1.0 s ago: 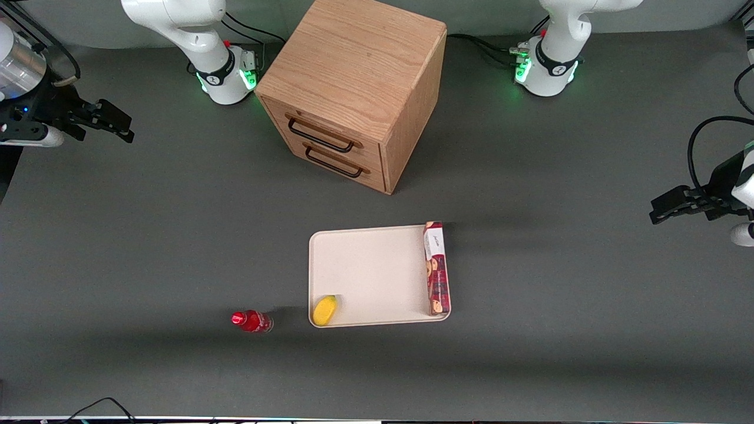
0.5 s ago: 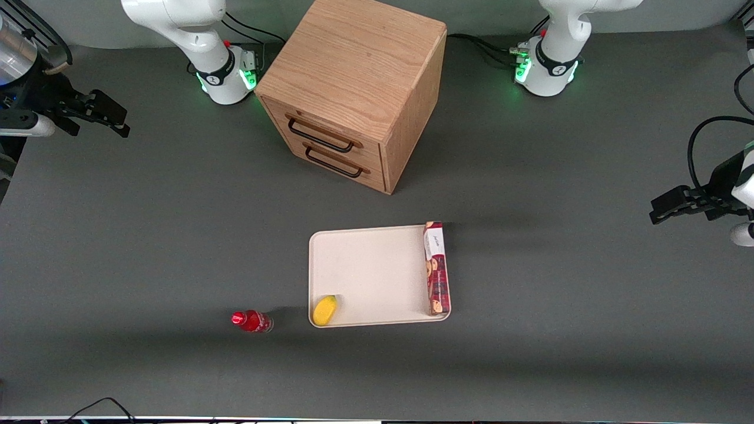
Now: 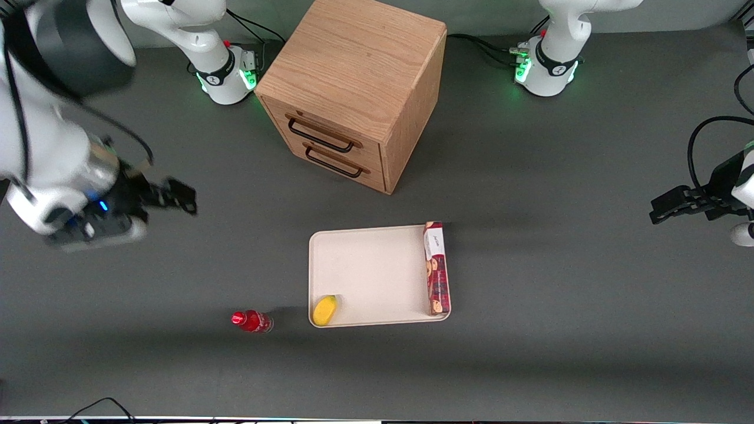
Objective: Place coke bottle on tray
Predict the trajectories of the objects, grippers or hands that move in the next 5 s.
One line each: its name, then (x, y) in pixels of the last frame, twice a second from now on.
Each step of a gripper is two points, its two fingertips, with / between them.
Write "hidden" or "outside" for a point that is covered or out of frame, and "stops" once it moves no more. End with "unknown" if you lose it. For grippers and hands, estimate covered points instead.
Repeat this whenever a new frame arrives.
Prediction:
red coke bottle: (252, 320) (252, 320) (252, 320) (252, 320) (253, 319) (227, 262) (263, 223) (308, 205) (318, 244) (323, 252) (323, 252)
gripper: (150, 220)/(194, 212) (198, 301)/(237, 294) (218, 316)/(254, 312) (233, 318)/(248, 316) (235, 319)/(247, 317) (203, 260)/(218, 258) (228, 172)/(243, 171) (290, 197)/(304, 198) (308, 237)/(320, 239) (309, 247)/(322, 249) (282, 236)/(320, 242)

